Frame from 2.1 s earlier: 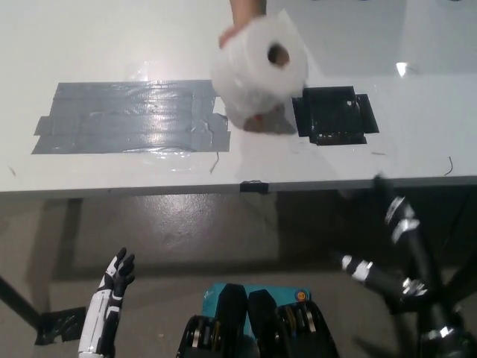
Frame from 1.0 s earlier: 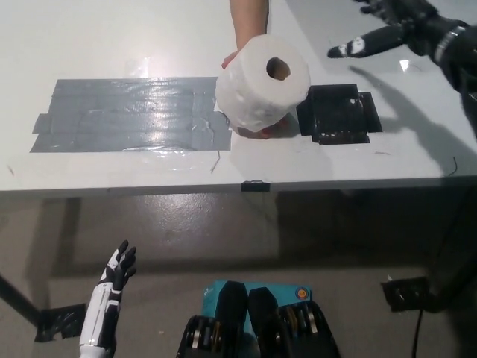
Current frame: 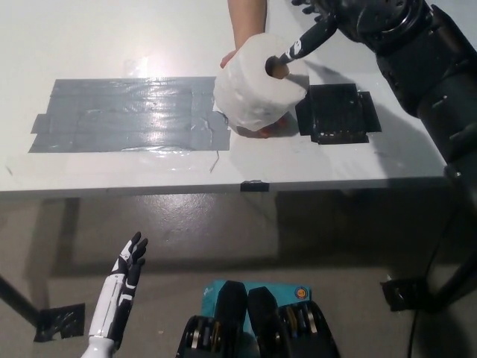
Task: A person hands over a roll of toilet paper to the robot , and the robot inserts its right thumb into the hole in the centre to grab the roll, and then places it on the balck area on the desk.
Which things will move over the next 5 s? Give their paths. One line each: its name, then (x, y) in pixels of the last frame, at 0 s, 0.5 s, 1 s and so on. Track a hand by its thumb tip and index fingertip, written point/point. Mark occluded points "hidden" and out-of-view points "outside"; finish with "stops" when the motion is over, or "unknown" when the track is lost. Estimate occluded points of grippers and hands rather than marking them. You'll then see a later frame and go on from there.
white toilet paper roll: (261, 82) (262, 82) (262, 82) (263, 83) (265, 84) (263, 86) (260, 88) (255, 91) (250, 95) (247, 96) (248, 100)
left robot hand: (136, 265) (140, 263) (146, 264) (151, 263) (157, 263) (161, 264) (167, 267) (173, 270) (181, 276) (183, 286) (186, 292)
right robot hand: (274, 64)/(285, 0) (290, 60)/(302, 0) (274, 66)/(284, 0) (274, 72)/(274, 4) (278, 75)/(282, 13) (274, 79)/(276, 17) (269, 82)/(277, 19) (260, 88)/(277, 27) (251, 96)/(265, 45) (247, 97)/(261, 52) (252, 100)/(267, 60)
human hand: (221, 66)/(238, 128) (223, 66)/(238, 128) (223, 66)/(239, 129) (224, 66)/(240, 129) (227, 64)/(241, 130) (226, 66)/(239, 131) (223, 68)/(238, 132) (222, 67)/(235, 132) (227, 62)/(232, 132) (227, 62)/(230, 133) (227, 68)/(230, 136)

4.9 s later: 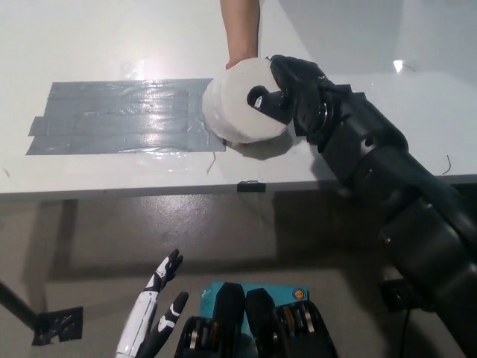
white toilet paper roll: (247, 100) (251, 95) (266, 74) (299, 38) (343, 12) (364, 48) (357, 89) (346, 96) (326, 93) (321, 92) (321, 92)
left robot hand: (186, 292) (186, 292) (185, 292) (186, 293) (184, 291) (182, 288) (184, 284) (189, 283) (193, 283) (193, 275) (193, 259)
right robot hand: (252, 101)/(266, 60) (259, 96)/(277, 62) (285, 79)/(312, 67) (316, 56)/(344, 54) (363, 17)/(394, 10) (378, 54)/(409, 18) (373, 87)/(394, 51) (365, 83)/(383, 47) (360, 56)/(371, 10) outside (377, 31)/(432, 0)
human hand: (227, 68)/(230, 136) (227, 62)/(227, 130) (221, 47)/(218, 108) (215, 47)/(229, 111) (215, 15)/(228, 48) outside outside outside outside outside outside

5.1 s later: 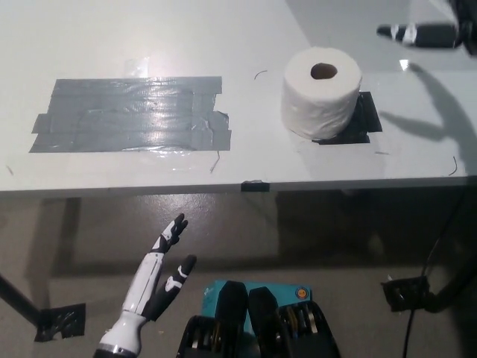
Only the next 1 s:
left robot hand: (193, 256) (195, 227) (181, 204)
right robot hand: (377, 31)/(432, 0) (376, 122)/(412, 35) (373, 197)/(443, 90)

